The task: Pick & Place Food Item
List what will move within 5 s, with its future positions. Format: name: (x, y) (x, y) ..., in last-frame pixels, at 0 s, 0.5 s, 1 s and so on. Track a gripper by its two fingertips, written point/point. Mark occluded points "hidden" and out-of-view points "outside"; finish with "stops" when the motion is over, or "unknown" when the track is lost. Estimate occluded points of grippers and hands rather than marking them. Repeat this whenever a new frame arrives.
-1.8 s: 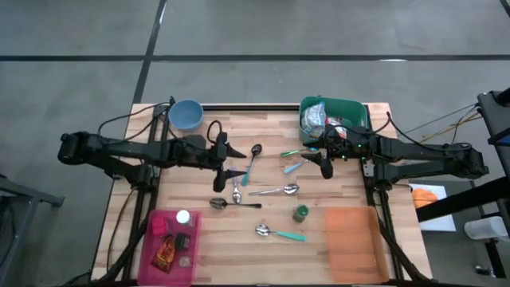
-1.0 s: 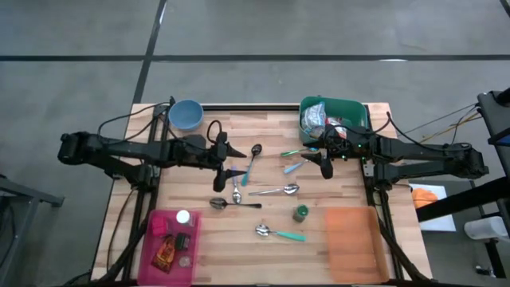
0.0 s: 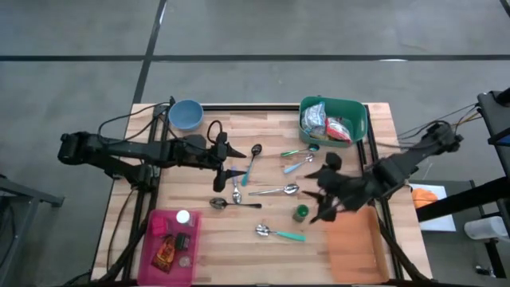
robot's right gripper: (302, 193)/(305, 180) (296, 208)/(303, 195) (291, 223)/(304, 202) (298, 218)/(313, 201) (296, 219)/(310, 202) (294, 221)/(308, 204) (294, 222)/(306, 206) (294, 223)/(307, 207) (292, 222)/(305, 206) (294, 221)/(307, 206) (297, 219)/(308, 206)

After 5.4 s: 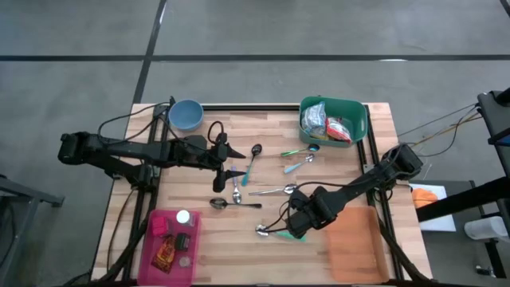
robot's right gripper: (299, 216)/(306, 208) (299, 216)/(306, 208) (293, 213)/(300, 204) (274, 216)/(281, 207) (250, 221)/(255, 210) (241, 225)/(244, 214) (244, 227)/(247, 217) (244, 228)/(248, 217) (243, 227)/(247, 217) (241, 229)/(246, 215) (241, 229)/(247, 212)

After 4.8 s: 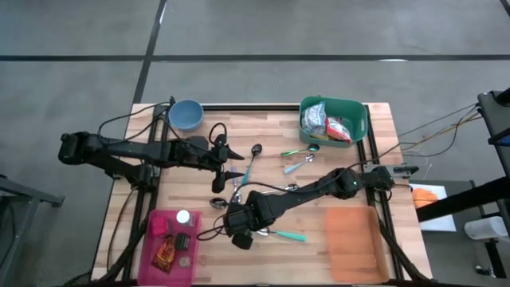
robot's left gripper: (244, 159)/(244, 174) (244, 160)/(244, 175) (244, 160)/(243, 175) (243, 160)/(243, 175) (243, 161)/(243, 176) (243, 161)/(243, 176) (243, 161)/(243, 176) (243, 161)/(243, 176) (236, 171)/(238, 185) (222, 186)/(226, 200) (222, 196)/(228, 210)
robot's right gripper: (240, 229)/(247, 213) (242, 227)/(248, 209) (248, 228)/(252, 208) (248, 230)/(248, 209) (281, 213)/(280, 194) (315, 195)/(310, 176) stops

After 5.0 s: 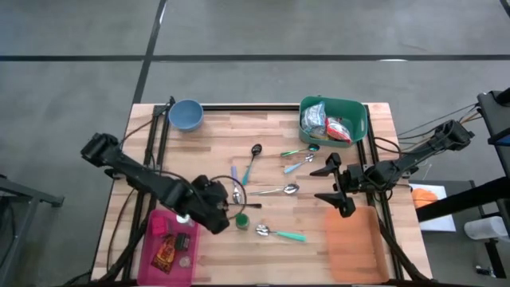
green-lidded spice jar: (242, 222) (242, 222) (242, 222) (242, 222) (242, 222) (242, 222) (242, 222) (242, 222) (242, 222) (234, 219) (211, 222)
robot's left gripper: (222, 196)/(228, 210) (227, 202)/(236, 219) (235, 210)/(242, 230) (237, 210)/(241, 231) (242, 210)/(243, 232) (244, 211)/(244, 232) (245, 213)/(246, 230) (246, 216)/(246, 227) (245, 216)/(245, 228) (241, 213)/(242, 224) (216, 213)/(218, 225)

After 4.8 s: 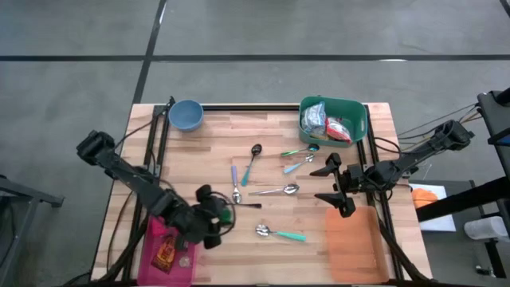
green-lidded spice jar: (225, 216) (191, 231) (183, 245) (175, 258) (171, 266) (173, 265) (176, 260) stops
small clear shaker: (185, 261) (185, 261) (185, 261) (185, 261) (185, 261) (186, 260) (188, 257) (189, 251) stops
robot's left gripper: (229, 210)/(232, 221) (195, 223)/(197, 235) (170, 244)/(171, 257) (168, 259)/(169, 272) (168, 263)/(169, 275) (172, 261)/(173, 273) (178, 254)/(180, 266) (181, 253)/(183, 265) stops

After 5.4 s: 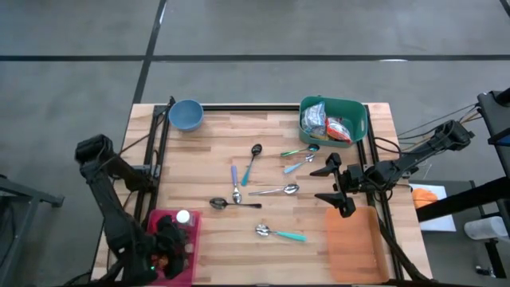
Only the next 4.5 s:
robot's left gripper: (189, 239)/(193, 255) (210, 208)/(216, 222) (225, 172)/(234, 185) (232, 159)/(241, 169) (233, 159)/(243, 169) (235, 152)/(245, 160) (233, 137)/(243, 145) stops

